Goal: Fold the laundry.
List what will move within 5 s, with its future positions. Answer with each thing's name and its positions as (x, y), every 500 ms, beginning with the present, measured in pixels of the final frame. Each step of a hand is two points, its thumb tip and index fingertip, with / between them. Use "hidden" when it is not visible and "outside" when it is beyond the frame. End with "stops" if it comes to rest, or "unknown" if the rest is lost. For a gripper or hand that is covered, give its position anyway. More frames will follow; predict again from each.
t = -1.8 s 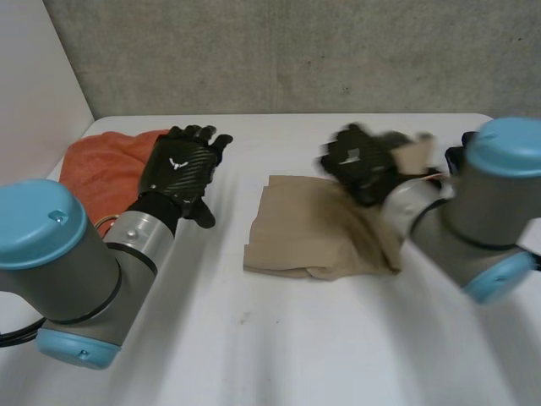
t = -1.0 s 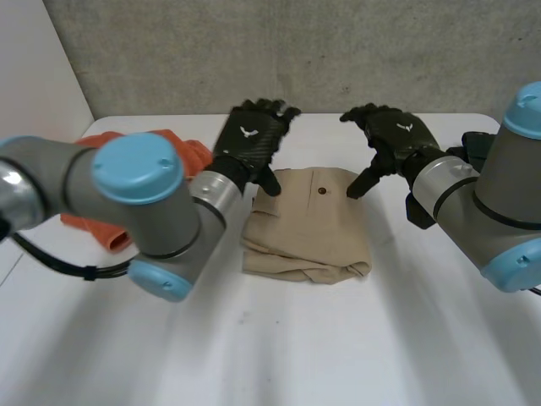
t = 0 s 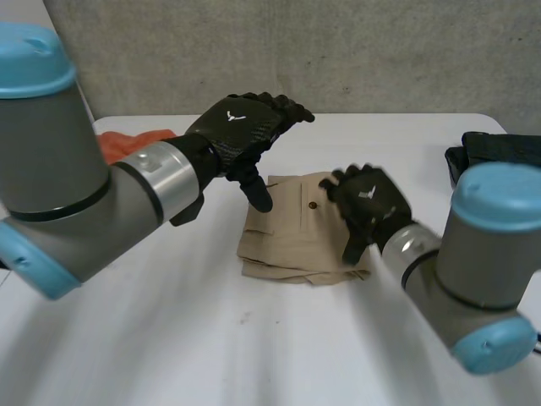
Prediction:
khaki shorts: (305, 229) (302, 223) (315, 209) (389, 182) (464, 164) (510, 156) (511, 161) stops
left robot hand: (265, 207)/(311, 118) (268, 213)/(316, 120) (269, 215)/(316, 120) (269, 215)/(316, 120) (268, 220)/(316, 125) (270, 221)/(317, 124) (274, 216)/(321, 115) (214, 203)/(253, 116) (138, 189)/(159, 137) (164, 188)/(178, 158) (174, 187)/(186, 164)
right robot hand: (349, 260)/(321, 184) (332, 256)/(309, 194) (334, 229)/(316, 183) (392, 189)/(377, 151) outside outside outside outside (367, 275)/(341, 195) (373, 284)/(347, 204) (375, 287)/(349, 207)

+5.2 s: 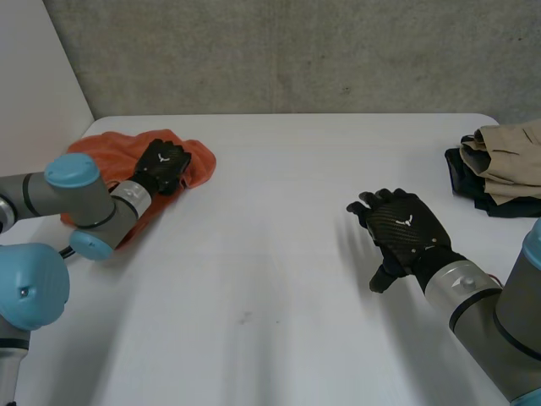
orange towel: (129, 180) (249, 180) (279, 210) (308, 240) (325, 258) (325, 258) (315, 252) (289, 239) (275, 253) (276, 255) (274, 250)
left robot hand: (175, 188)/(187, 165) (320, 161)/(336, 140) (286, 201)/(300, 179) (252, 242)/(264, 218) (229, 263)/(247, 226) (232, 274)/(258, 224) (245, 256)/(261, 222) (252, 155)/(254, 138) (197, 181)/(200, 167) (198, 213)/(209, 167) (213, 271)/(228, 223)
right robot hand: (375, 288)/(349, 208) (425, 243)/(410, 159) (424, 271)/(399, 191) (423, 300)/(388, 223) (427, 323)/(384, 246) (434, 345)/(387, 270) (445, 307)/(406, 250) (478, 157)/(455, 127) (396, 319)/(370, 250) (362, 316)/(349, 280) (378, 250)/(365, 219)

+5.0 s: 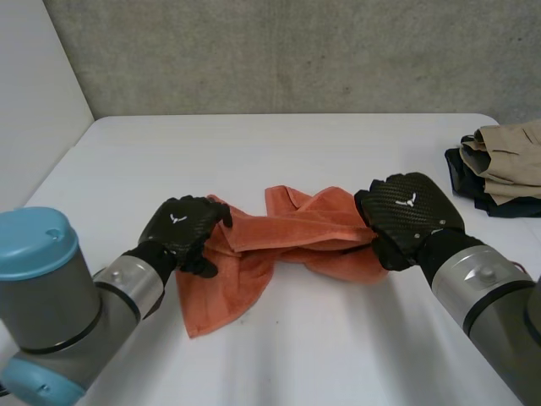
orange towel: (274, 250) (274, 250) (275, 250) (277, 253) (278, 254) (277, 254) (276, 255) (275, 255) (282, 156) (295, 122) (307, 217)
left robot hand: (213, 271)/(228, 223) (260, 248)/(270, 200) (227, 224)/(225, 182) (220, 236)/(227, 206) (238, 251)/(244, 220) (233, 240)/(237, 214) (227, 229)/(230, 208) (221, 217)/(222, 201) (199, 116)/(203, 99) (190, 106)/(197, 86) (206, 271)/(219, 232)
right robot hand: (378, 250)/(365, 219) (374, 235)/(363, 208) (374, 244)/(364, 219) (363, 250)/(354, 227) (360, 250)/(353, 228) (360, 262)/(351, 234) (359, 273)/(350, 239) (358, 284)/(348, 244) (393, 143)/(385, 113) (410, 102)/(398, 76) (391, 263)/(371, 230)

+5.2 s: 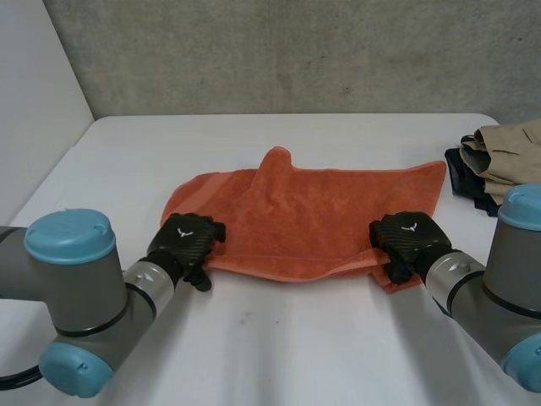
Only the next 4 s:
left robot hand: (205, 287)/(221, 239) (192, 260)/(197, 231) (173, 236)/(172, 219) (151, 222)/(150, 206) (142, 219)/(140, 203) (144, 219)/(141, 205) (145, 220)/(142, 206) stops
right robot hand: (391, 272)/(374, 244) (393, 271)/(380, 243) (412, 267)/(399, 227) (433, 273)/(413, 221) (422, 286)/(398, 244) (418, 277)/(396, 238) (413, 268)/(393, 232) stops

